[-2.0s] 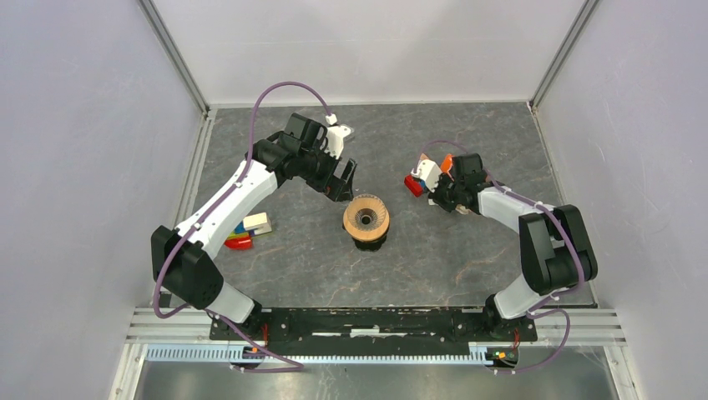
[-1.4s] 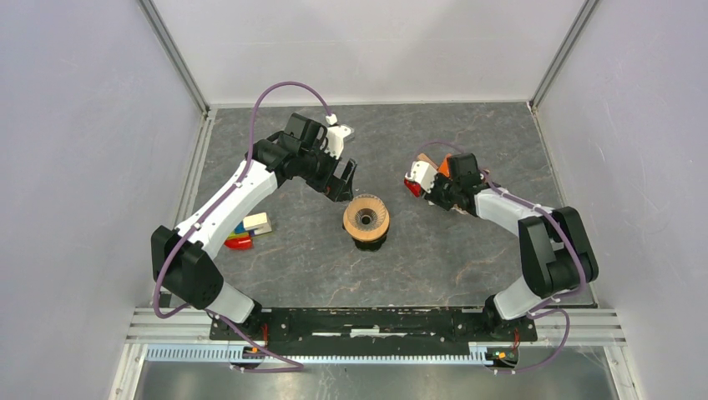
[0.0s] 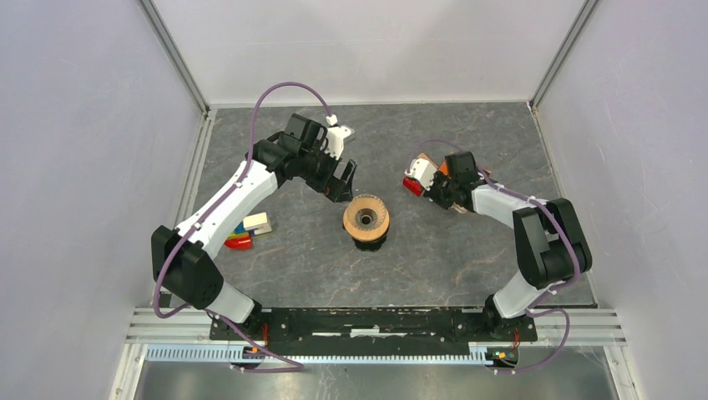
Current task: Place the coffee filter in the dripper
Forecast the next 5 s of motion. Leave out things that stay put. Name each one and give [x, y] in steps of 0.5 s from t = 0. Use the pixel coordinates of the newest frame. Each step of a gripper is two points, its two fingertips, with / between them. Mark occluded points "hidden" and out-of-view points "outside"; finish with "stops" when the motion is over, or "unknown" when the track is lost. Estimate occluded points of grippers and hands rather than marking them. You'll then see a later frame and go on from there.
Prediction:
robot's right gripper: [433, 197]/[433, 197] [432, 200]/[432, 200] [439, 204]/[439, 204] [441, 220]/[441, 220] [442, 218]/[444, 213] [435, 227]/[441, 210] [435, 223]/[439, 210] [436, 218]/[438, 212] [436, 217]/[440, 207] [438, 217]/[442, 208] [440, 212]/[440, 212]

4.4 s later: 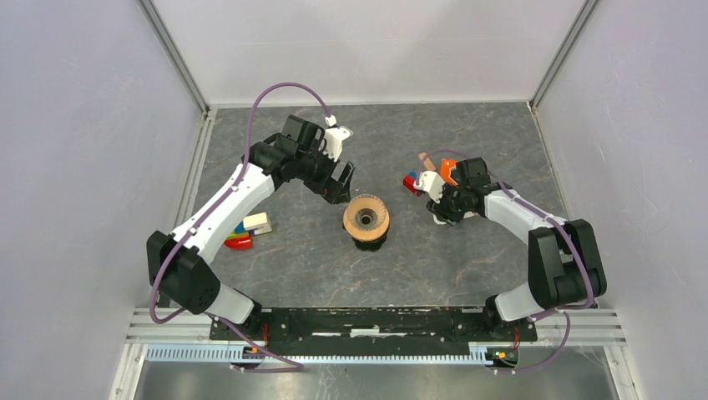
white paper coffee filter: hidden hidden [455, 201] [455, 197] [430, 195] [404, 192] [389, 197] [386, 204] [384, 211] stops
robot's left gripper: [328, 182]/[349, 199] [328, 182]/[349, 199] [328, 182]/[349, 199] [332, 169]/[353, 186] [364, 154]/[375, 173] [388, 172]/[392, 191] [383, 189]/[383, 189] [378, 188]/[378, 188] [357, 187]/[360, 203] [357, 208]/[358, 220] [354, 203]/[356, 216]
robot's right gripper: [438, 218]/[442, 208] [440, 213]/[440, 213] [443, 209]/[443, 209] [451, 189]/[451, 189] [436, 168]/[436, 168] [404, 181]/[404, 181] [397, 178]/[397, 173] [393, 198]/[392, 181] [390, 210]/[390, 210] stops

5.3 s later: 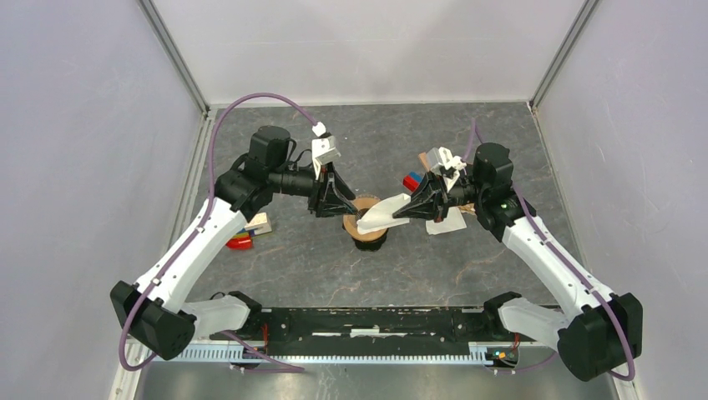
white paper coffee filter: [384, 213] [384, 212] [385, 211] [386, 210] [386, 210] [385, 197] [380, 164] [375, 135] [379, 137] hidden [382, 155]
robot's left gripper: [356, 197]/[357, 210] [359, 201]/[361, 214] [361, 204]/[362, 217] [362, 205]/[363, 218] [368, 206]/[370, 218] [382, 210]/[382, 210] [368, 157]/[368, 157] [365, 150]/[365, 150] stops
robot's right gripper: [393, 214]/[393, 214] [393, 212]/[393, 212] [394, 210]/[394, 210] [394, 209]/[394, 209] [394, 209]/[394, 209] [394, 208]/[394, 205] [399, 167]/[411, 139] [383, 144]/[398, 128] [381, 140]/[393, 130] [380, 144]/[390, 136] [384, 146]/[394, 140]

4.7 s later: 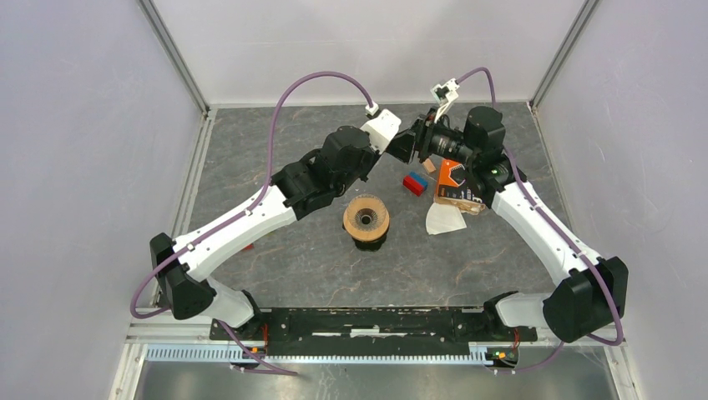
white paper coffee filter: hidden [382, 154] [385, 151] [388, 149] [390, 151] [391, 153] [393, 154] [395, 159] [400, 158] [405, 156] [406, 153]
robot's left gripper: [369, 149]/[369, 149] [368, 149]/[368, 149] [368, 149]/[368, 149] [373, 149]/[373, 149] [373, 147]/[373, 147] [372, 145]/[372, 145] [372, 148]/[372, 148] [370, 148]/[386, 176] [360, 149]/[370, 184] [372, 152]/[384, 188] [403, 153]/[416, 188]
robot's right gripper: [381, 144]/[391, 138] [386, 147]/[397, 141] [390, 141]/[401, 135] [386, 146]/[395, 141] [390, 146]/[395, 144] [395, 147]/[395, 147] [399, 147]/[399, 147] [400, 157]/[400, 157] [397, 159]/[397, 159] [407, 156]/[407, 156] [409, 156]/[409, 156]

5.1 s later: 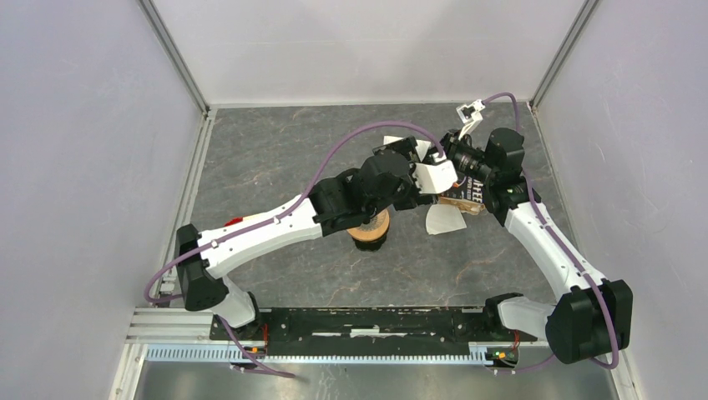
white paper coffee filter: [406, 152] [408, 152] [411, 154] [413, 156] [407, 155] [401, 154] [395, 149] [396, 147] [397, 145] [396, 149] [389, 154]
robot's left gripper: [401, 148]/[416, 182] [396, 142]/[412, 173] [398, 148]/[410, 171] [396, 152]/[401, 162] [393, 144]/[395, 147] [392, 151]/[392, 151] [382, 146]/[382, 146] [390, 150]/[390, 150] [393, 150]/[393, 150] [390, 152]/[390, 152] [385, 152]/[385, 152]
robot's right gripper: [409, 157]/[409, 157] [409, 157]/[409, 157] [410, 157]/[410, 157] [412, 159]/[412, 159] [412, 159]/[412, 159] [411, 156]/[418, 153] [402, 172]/[412, 150] [382, 207]/[382, 179] [378, 207]/[376, 183] [392, 191]/[392, 173] [404, 177]/[413, 153]

